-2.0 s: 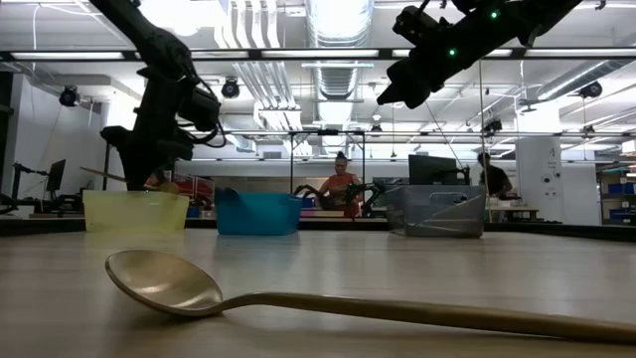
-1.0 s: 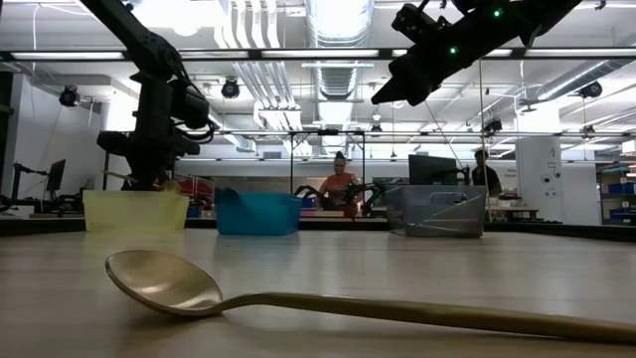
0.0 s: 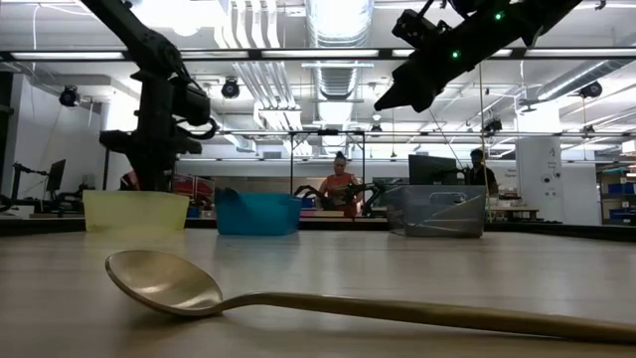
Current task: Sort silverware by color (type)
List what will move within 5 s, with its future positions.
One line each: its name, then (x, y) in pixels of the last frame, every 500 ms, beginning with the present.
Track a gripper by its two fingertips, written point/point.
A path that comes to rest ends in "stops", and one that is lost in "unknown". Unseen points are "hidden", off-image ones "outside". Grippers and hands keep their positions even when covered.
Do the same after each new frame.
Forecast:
robot's left gripper: (143, 191)/(146, 191) (209, 134)/(210, 134) (221, 66)/(222, 65) (230, 54)/(231, 53) (237, 48)/(238, 47) (230, 35)/(230, 36) (211, 55)/(211, 56) stops
robot's right gripper: (376, 108)/(377, 106) (376, 108)/(378, 107) (370, 107)/(371, 110) (369, 42)/(369, 47) (409, 113)/(411, 114) (446, 182)/(448, 182) (454, 194)/(460, 193) (432, 196)/(438, 195) (438, 204)/(443, 203) (437, 206)/(442, 204) (443, 220)/(448, 217)

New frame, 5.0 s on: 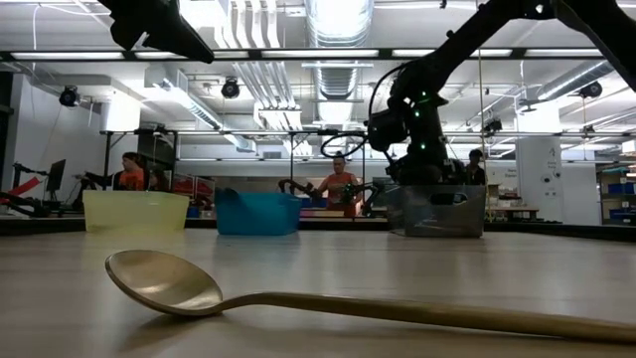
gray translucent bin: (435, 211) (433, 211) (430, 211) (429, 211) (427, 211) stops
gold knife: (447, 210) (445, 210) (444, 202) (444, 189) (443, 176) (440, 176) (433, 184) (430, 216) (429, 227) stops
robot's left gripper: (210, 56)/(210, 57) (210, 56)/(210, 57) (210, 56)/(210, 57) (210, 56)/(210, 57) (210, 56)/(210, 57) (210, 56)/(210, 57) (210, 56)/(210, 57) (210, 56)/(210, 57) (210, 57)/(210, 58) (200, 81)/(200, 80) (185, 82)/(184, 80)
robot's right gripper: (443, 220)/(448, 217) (443, 221)/(445, 219) (438, 211)/(440, 210) (443, 200)/(445, 199) (448, 185)/(449, 184) (435, 189)/(437, 188) (428, 193)/(431, 192) (422, 199)/(427, 199) (417, 187)/(425, 186) (396, 139)/(403, 142) (397, 87)/(396, 97)

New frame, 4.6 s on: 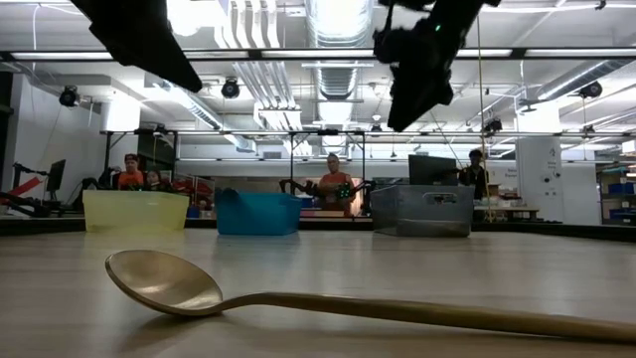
gold spoon: (353, 301) (353, 301) (353, 301) (353, 301) (354, 301) (360, 278) (361, 179) (362, 81) (360, 14) (314, 16) (297, 15)
robot's left gripper: (197, 86)/(197, 85) (182, 78)/(180, 75) (200, 62)/(198, 59) outside outside outside outside outside outside (266, 16)/(269, 2) (291, 36)/(304, 15)
robot's right gripper: (392, 130)/(398, 134) (399, 73)/(397, 86) (433, 61)/(419, 87) outside/(449, 75) (327, 245)/(328, 229) (300, 355)/(302, 344) (284, 175)/(284, 175) (335, 29)/(335, 29) outside outside outside

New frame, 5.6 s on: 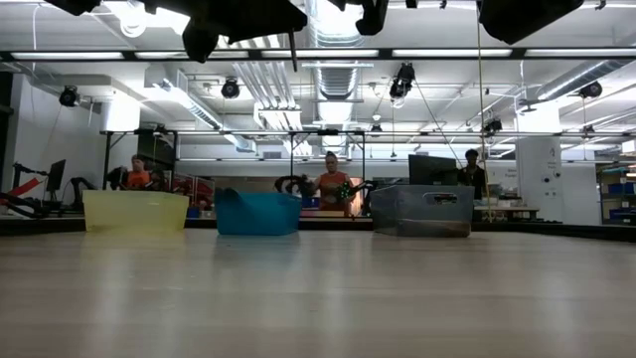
gold spoon: (290, 17) (293, 8) (268, 6) (256, 5) (293, 4) (330, 3) (339, 3) (349, 4) (331, 38) (311, 71) (304, 69)
robot's left gripper: (300, 23)/(300, 23) outside outside outside outside outside outside (333, 24)/(332, 0) (297, 42)/(304, 27) (293, 57)/(305, 48) (290, 70)/(301, 65)
robot's right gripper: outside outside outside outside outside outside outside outside outside (315, 25)/(316, 25) (315, 16)/(316, 16)

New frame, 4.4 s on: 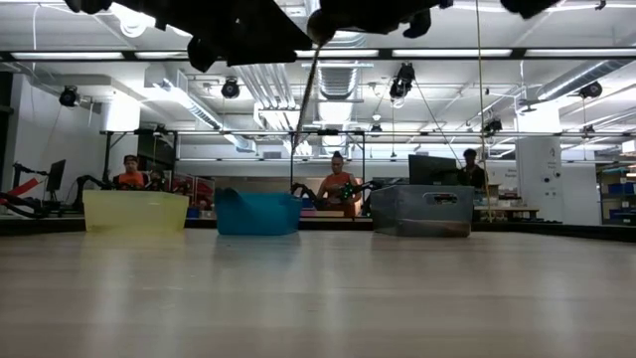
gold spoon: (312, 72) (305, 70) (298, 67) (266, 85) (216, 115) (167, 145) (141, 166) (131, 182) hidden hidden hidden
robot's left gripper: (292, 55)/(304, 45) (288, 68)/(301, 62) (296, 70)/(297, 70) (294, 65)/(295, 65) (244, 85)/(244, 85) (161, 143)/(161, 143) (137, 172)/(137, 172) (127, 188)/(127, 188) (133, 195)/(134, 195) (131, 205)/(132, 205) (130, 205)/(135, 207)
robot's right gripper: (320, 26)/(321, 26) (315, 16)/(316, 16) (316, 17)/(316, 17) (317, 8)/(330, 12) outside (371, 35)/(383, 34) (385, 75)/(393, 71) stops

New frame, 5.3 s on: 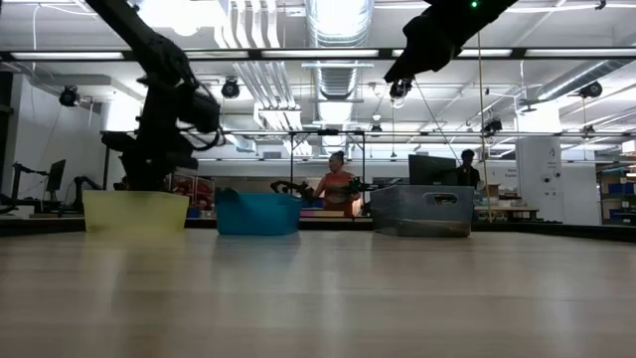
robot's left gripper: (132, 198)/(139, 201) (193, 141)/(197, 141) (181, 94)/(177, 91) (163, 76)/(163, 76) (148, 82)/(148, 81) (149, 95)/(149, 95) (153, 99)/(153, 99) (155, 104)/(155, 104) stops
robot's right gripper: (387, 80)/(394, 75) (382, 85)/(386, 83) (407, 76)/(408, 78) (446, 46)/(444, 55) (480, 54)/(476, 63) (499, 84)/(496, 91) (491, 117)/(490, 120) (490, 121)/(493, 124) stops

